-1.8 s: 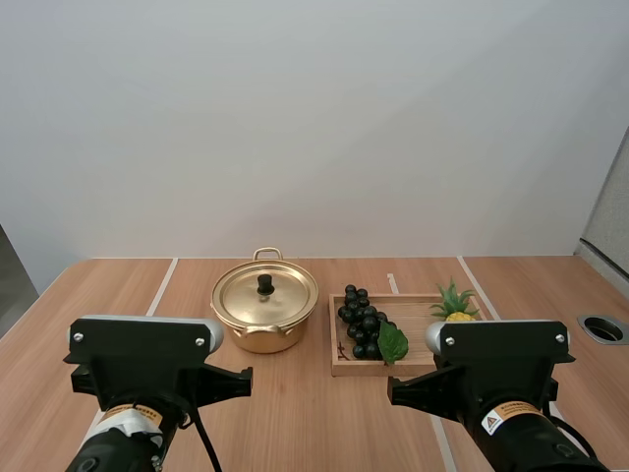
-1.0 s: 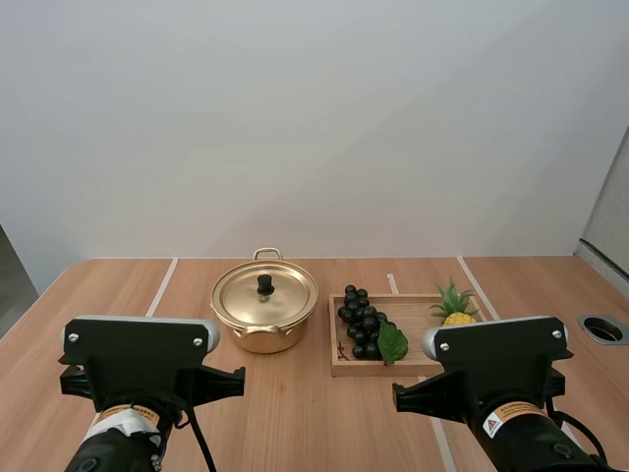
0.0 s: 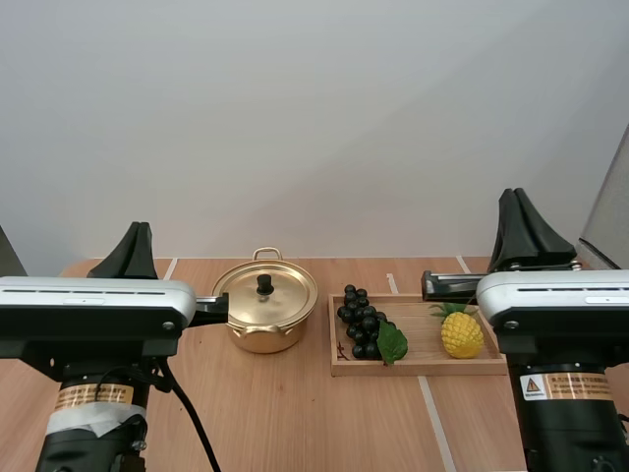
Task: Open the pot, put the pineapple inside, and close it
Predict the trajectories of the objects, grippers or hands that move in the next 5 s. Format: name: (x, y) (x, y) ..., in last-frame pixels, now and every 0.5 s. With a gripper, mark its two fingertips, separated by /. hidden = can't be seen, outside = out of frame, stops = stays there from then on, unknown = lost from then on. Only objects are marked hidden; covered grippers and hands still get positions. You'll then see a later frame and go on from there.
robot's left gripper: (142, 232)/(142, 232) (122, 162)/(122, 162) (152, 122)/(152, 122) (188, 155)/(188, 155) (214, 195)/(214, 195) (237, 229)/(237, 229) (247, 253)/(266, 260) (253, 258)/(286, 273) (256, 259)/(287, 281) (257, 281)/(287, 301) (265, 282)/(279, 291)
robot's right gripper: (514, 196)/(514, 196) (510, 173)/(510, 173) (517, 144)/(517, 144) (502, 195)/(502, 195) (487, 228)/(487, 228) (475, 247)/(475, 247) (476, 252)/(476, 252) (475, 254)/(475, 254) (471, 254)/(471, 254) (467, 253)/(468, 253) (466, 250)/(466, 250)

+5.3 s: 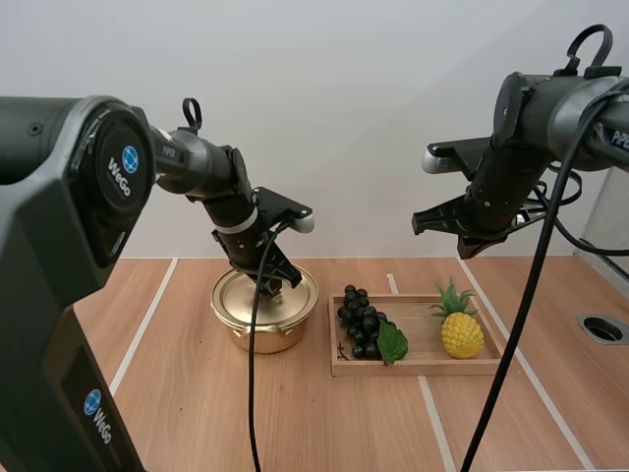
gold pot lid: (264, 293) (243, 220) (226, 129) (226, 0) hidden hidden hidden hidden hidden hidden hidden
toy pineapple: (459, 324) (459, 324) (459, 324) (459, 324) (459, 324) (459, 324) (457, 325) (455, 325) (455, 325) (456, 317) (456, 266)
robot's left gripper: (265, 282)/(278, 291) (259, 215)/(273, 224) (220, 118)/(238, 129) outside outside outside outside outside stops
robot's right gripper: (466, 250)/(466, 250) (467, 284)/(467, 284) (464, 286)/(464, 286) (463, 284)/(464, 284) (440, 291)/(485, 285) (436, 302)/(483, 298) (433, 327)/(480, 324) (432, 338)/(477, 334) (431, 338)/(475, 334) (433, 338)/(471, 334) (441, 273)/(479, 268)

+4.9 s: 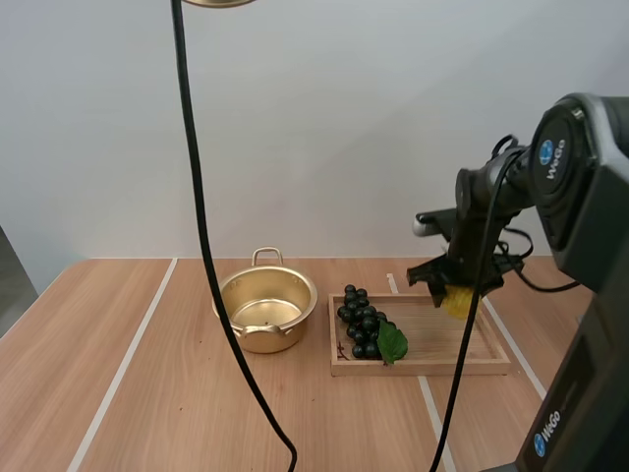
toy pineapple: (458, 289) (447, 172) (349, 188) (294, 218) (279, 258) (276, 280) (274, 297) (275, 305) (274, 309) (272, 310) (268, 309)
robot's right gripper: (437, 301)/(475, 296) (418, 182)/(458, 174) (311, 188)/(347, 175) (268, 235)/(300, 217) (255, 276)/(286, 261) (251, 294)/(281, 279) (254, 317)/(283, 303) (256, 330)/(284, 315) (256, 337)/(284, 322) (254, 338)/(285, 321) (251, 308)/(283, 289)

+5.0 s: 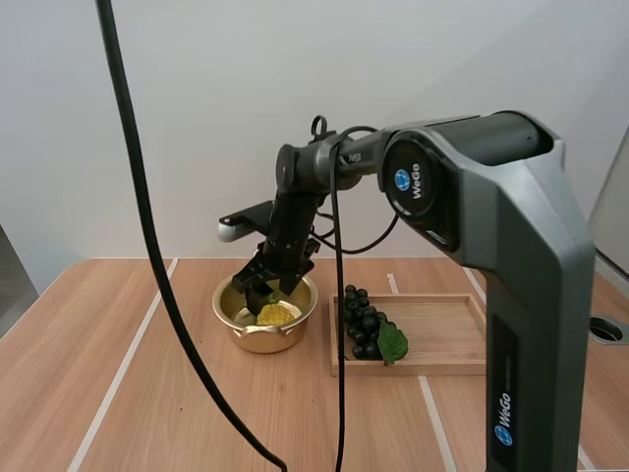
gold pot lid: hidden hidden hidden (231, 104) (240, 184) (249, 243) (257, 272) (258, 284) (258, 291) stops
robot's left gripper: outside outside outside (220, 58)/(242, 69) (236, 170)/(254, 177) (245, 232)/(261, 237) (256, 260)/(270, 265) (256, 274)/(270, 278) (259, 277)/(272, 282) (254, 277)/(284, 287) (258, 270)/(292, 281)
robot's right gripper: (251, 308)/(283, 289) (258, 214)/(295, 191) (443, 112)/(446, 111) (482, 162)/(482, 162) (456, 230)/(456, 230) (447, 255)/(448, 255) (452, 255)/(452, 255) (458, 259)/(459, 259) stops

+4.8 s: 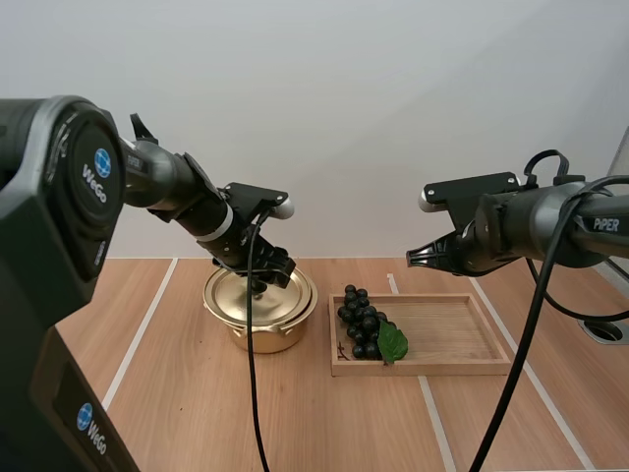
robot's left gripper: (254, 272)/(287, 284) (259, 271)/(292, 282) (264, 271)/(297, 280) (276, 166)/(279, 167) outside (163, 99)/(163, 99) (170, 152)/(170, 152) (183, 194)/(183, 194) (189, 248)/(189, 248) (206, 302)/(206, 302) (211, 338)/(211, 338)
robot's right gripper: (458, 258)/(458, 258) (458, 259)/(458, 259) (459, 259)/(459, 259) (459, 258)/(460, 258) (491, 153)/(491, 153) (537, 141)/(537, 141) (489, 168)/(490, 168) (464, 193)/(464, 193) (486, 218)/(486, 218) (470, 301)/(470, 301) (463, 332)/(463, 332)

